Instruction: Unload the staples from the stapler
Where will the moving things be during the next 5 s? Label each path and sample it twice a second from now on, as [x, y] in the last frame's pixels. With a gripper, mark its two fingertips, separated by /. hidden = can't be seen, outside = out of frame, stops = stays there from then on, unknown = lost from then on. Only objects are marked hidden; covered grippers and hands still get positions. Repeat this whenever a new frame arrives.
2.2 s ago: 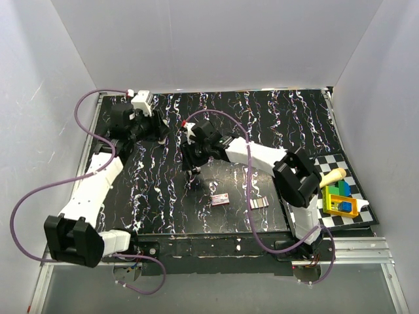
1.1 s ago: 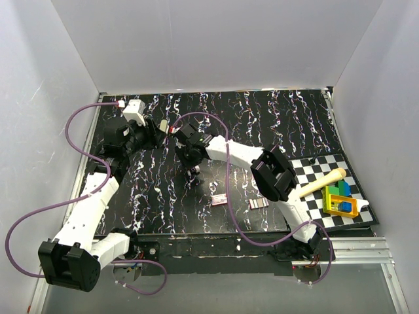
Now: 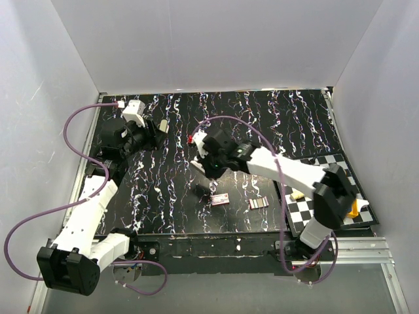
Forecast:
white stapler: [200, 167] [209, 184] [204, 198] [202, 203] hidden hidden hidden hidden hidden [195, 184] [197, 180]
robot's left gripper: [159, 133]/[167, 134] [178, 142]/[184, 143] [186, 160]/[189, 160] [194, 181]/[197, 181] [197, 191]/[199, 192] [197, 197]/[199, 198] [198, 200]/[199, 201] [198, 200]/[199, 201] [198, 196]/[200, 197] [195, 176]/[197, 180] [198, 172]/[200, 178]
robot's right gripper: [207, 175]/[207, 175] [221, 192]/[221, 192] [216, 201]/[216, 201] [211, 204]/[211, 204] [209, 206]/[209, 206] [208, 208]/[208, 208] [205, 208]/[205, 208] [205, 208]/[205, 208] [213, 207]/[210, 198] [221, 171]/[225, 160] [217, 168]/[220, 161]

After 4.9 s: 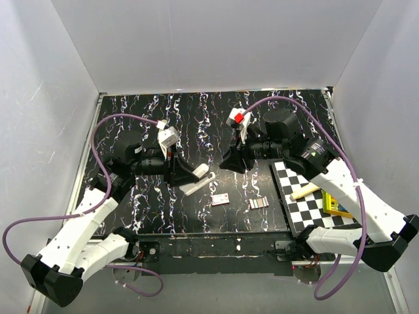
robot's left gripper: [198, 173]/[200, 178] [200, 175]/[201, 181] [201, 174]/[201, 181] [202, 176]/[202, 182] [205, 173]/[203, 183] [207, 172]/[207, 180] [207, 173]/[207, 179] [207, 173]/[207, 179] [206, 173]/[206, 179] [205, 172]/[205, 178] [203, 163]/[204, 169]
robot's right gripper: [218, 166]/[222, 158] [211, 177]/[212, 172] [207, 176]/[207, 175] [208, 178]/[208, 178] [208, 180]/[208, 180] [208, 178]/[208, 178] [208, 177]/[208, 177] [209, 180]/[209, 180] [208, 181]/[208, 181] [206, 182]/[206, 182] [202, 199]/[202, 199]

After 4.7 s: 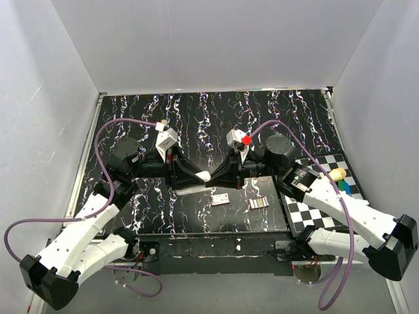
white stapler: [194, 183] [194, 171] [194, 168] [192, 168] [190, 168] [186, 163] [182, 159] [178, 154] [180, 156] [184, 161] [190, 167]
robot's left gripper: [204, 173]/[205, 179] [202, 155]/[203, 162] [201, 152]/[202, 159] [199, 152]/[201, 160] [195, 152]/[198, 159] [187, 148]/[192, 152] [177, 142]/[183, 144] [172, 138]/[179, 138] [177, 141]/[183, 140] [184, 148]/[189, 148] [196, 154]/[199, 158]
robot's right gripper: [205, 183]/[205, 183] [204, 214]/[204, 214] [206, 214]/[206, 214] [209, 210]/[209, 210] [218, 198]/[218, 198] [218, 171]/[218, 171] [205, 157]/[205, 157] [193, 163]/[193, 163] [188, 159]/[188, 159] [191, 159]/[191, 159] [197, 166]/[197, 166]

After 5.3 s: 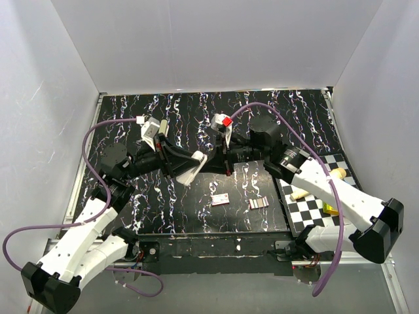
white stapler: [191, 168] [191, 167] [179, 155] [166, 142] [158, 134] [153, 135] [148, 136] stops
robot's left gripper: [200, 158]/[201, 162] [198, 157]/[200, 162] [194, 150]/[198, 154] [171, 126]/[178, 127] [150, 121]/[157, 121] [143, 126]/[149, 125] [143, 129]/[149, 128] [141, 132]/[151, 130] [139, 116]/[150, 114] [169, 129]/[178, 128] [175, 138]/[181, 137]
robot's right gripper: [197, 169]/[197, 169] [197, 169]/[197, 169] [216, 161]/[216, 161] [217, 166]/[217, 166] [212, 178]/[212, 178] [209, 182]/[209, 182] [208, 184]/[208, 184] [207, 184]/[207, 184] [207, 183]/[207, 183] [209, 185]/[209, 185] [210, 186]/[210, 186]

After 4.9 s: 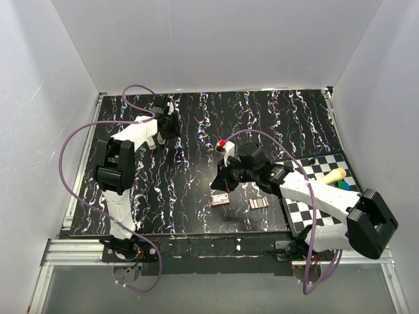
robot's left gripper: [175, 137]/[181, 136] [173, 140]/[178, 139] [172, 143]/[178, 143] [173, 144]/[178, 143] [178, 152]/[182, 151] [185, 161]/[190, 161] [172, 149]/[181, 150] [171, 144]/[182, 147] [174, 147]/[185, 151] [178, 148]/[185, 151] [179, 149]/[184, 151]
robot's right gripper: [210, 186]/[210, 186] [210, 187]/[210, 187] [210, 187]/[210, 187] [210, 188]/[210, 188] [213, 188]/[213, 188] [217, 189]/[217, 189] stops

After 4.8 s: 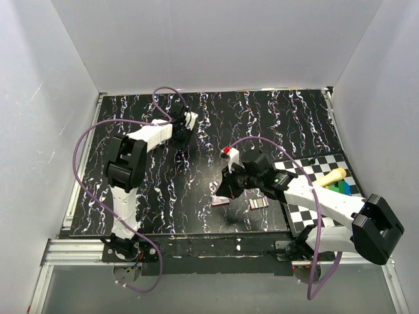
small silver staple strip: [215, 183] [215, 183] [215, 183] [215, 183] [215, 183] hidden [251, 217] stops
robot's left gripper: [178, 149]/[184, 151] [181, 150]/[184, 151] [185, 154]/[188, 155] [203, 164]/[206, 166] [228, 183]/[230, 185] [243, 202]/[246, 206] [238, 203]/[246, 212] [227, 181]/[238, 192] [199, 176]/[210, 184] [186, 170]/[199, 178] [187, 171]/[200, 180]
robot's right gripper: [216, 193]/[216, 193] [216, 191]/[216, 191] [219, 188]/[219, 188] [232, 188]/[232, 188] [246, 194]/[246, 194] [257, 196]/[257, 196] [257, 198]/[257, 198] [255, 207]/[256, 207] [233, 194]/[237, 192] [211, 184]/[218, 179] [208, 184]/[215, 179]

